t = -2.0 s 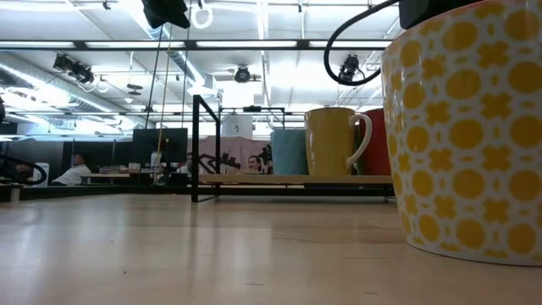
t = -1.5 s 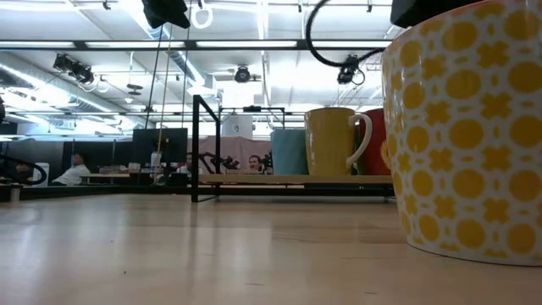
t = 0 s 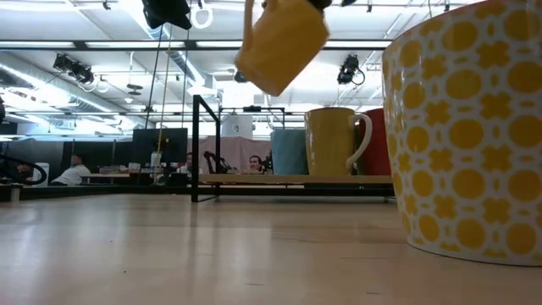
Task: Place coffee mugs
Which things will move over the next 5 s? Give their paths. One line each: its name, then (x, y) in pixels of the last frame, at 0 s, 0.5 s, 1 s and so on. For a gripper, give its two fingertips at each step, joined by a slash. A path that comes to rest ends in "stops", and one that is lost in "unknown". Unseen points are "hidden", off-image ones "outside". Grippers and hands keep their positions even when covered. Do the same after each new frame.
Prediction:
plain yellow mug: (282, 44) (277, 77) (276, 100) (277, 114) (274, 133) (274, 141) (269, 143) (264, 145) (259, 147) stops
robot's right gripper: (273, 42)/(271, 43) (259, 75)/(256, 74) (263, 90)/(260, 89) (265, 100)/(263, 99) (260, 120)/(258, 119) (261, 129)/(258, 127) (258, 127)/(254, 126) (257, 127)/(250, 124) (246, 122)/(240, 117) (247, 113)/(242, 109) (256, 113)/(252, 111)

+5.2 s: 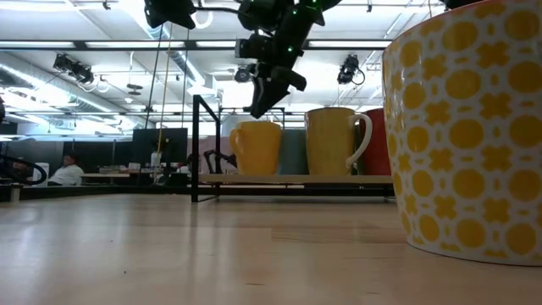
plain yellow mug: (257, 148) (260, 147) (274, 147) (279, 147) (279, 147) (279, 147) (284, 147) stops
robot's right gripper: (256, 116)/(253, 114) (273, 123)/(269, 122) (292, 128)/(286, 126) (292, 127)/(286, 125) (257, 102)/(254, 101) (244, 113)/(241, 111) (254, 125)/(251, 123) (252, 109)/(249, 108) (272, 48)/(270, 50) outside (463, 1)/(463, 12)

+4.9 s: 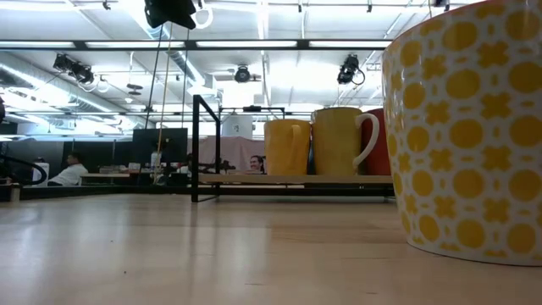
white mug with blue pattern: hidden hidden hidden hidden hidden hidden hidden (322, 81) (308, 122) (302, 156) (304, 161)
robot's left gripper: (195, 27)/(195, 12) (195, 27)/(195, 12) (195, 27)/(195, 13) (196, 27)/(196, 12) (200, 23)/(200, 8) (200, 23)/(200, 8) (208, 15)/outside stops
robot's right gripper: outside/(432, 7) outside outside outside outside outside (538, 119)/(536, 122) (390, 87)/(390, 89) (310, 109)/(310, 110) (305, 136)/(305, 137) (304, 135)/(303, 137)

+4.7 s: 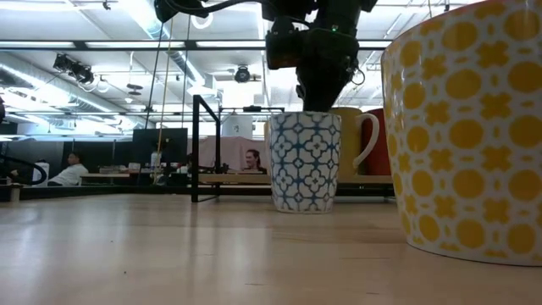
white mug with blue pattern: (304, 161) (304, 161) (305, 162) (305, 162) (305, 162) (305, 162) (305, 162) (305, 162) (304, 161) (292, 132) (278, 96)
robot's left gripper: (208, 15)/outside (208, 15)/outside (215, 8)/outside outside outside (332, 61)/(345, 48) (324, 99)/(337, 92) (318, 131)/(332, 128) (319, 134)/(323, 133) (339, 41)/(341, 38) (297, 17)/(299, 15)
robot's right gripper: (305, 136)/(305, 137) (304, 135)/(303, 137) (306, 73)/(305, 79) (387, 1)/(382, 10) outside outside outside outside outside stops

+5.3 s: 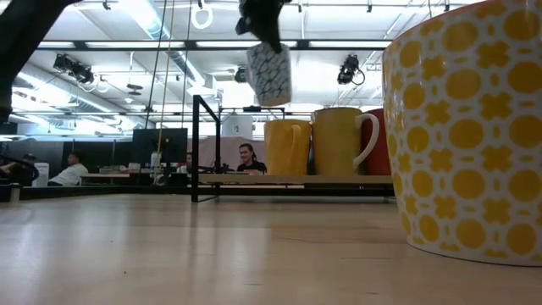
white mug with blue pattern: (269, 74) (240, 114) (246, 142) (246, 149) stops
robot's left gripper: (279, 50)/(280, 49) (250, 94)/(251, 94) (256, 125)/(257, 125) (257, 134)/(259, 134) (257, 134)/(259, 134) (255, 134)/(260, 134) (256, 118)/(263, 118) (291, 51)/(300, 40) outside outside (349, 57)/(383, 16)

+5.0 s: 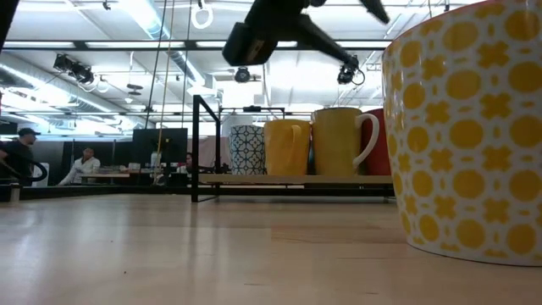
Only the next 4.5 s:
white mug with yellow pattern: (491, 133) (491, 133) (430, 114) (369, 96) (291, 42) (247, 86) (240, 109) (233, 133) (231, 140) (231, 141)
robot's left gripper: (349, 57)/(383, 16) (362, 96)/(402, 57) (343, 126)/(382, 92) (318, 117)/(323, 113) (296, 43)/(296, 41) (256, 77)/(255, 77) (247, 106)/(247, 106) (237, 127)/(237, 127) stops

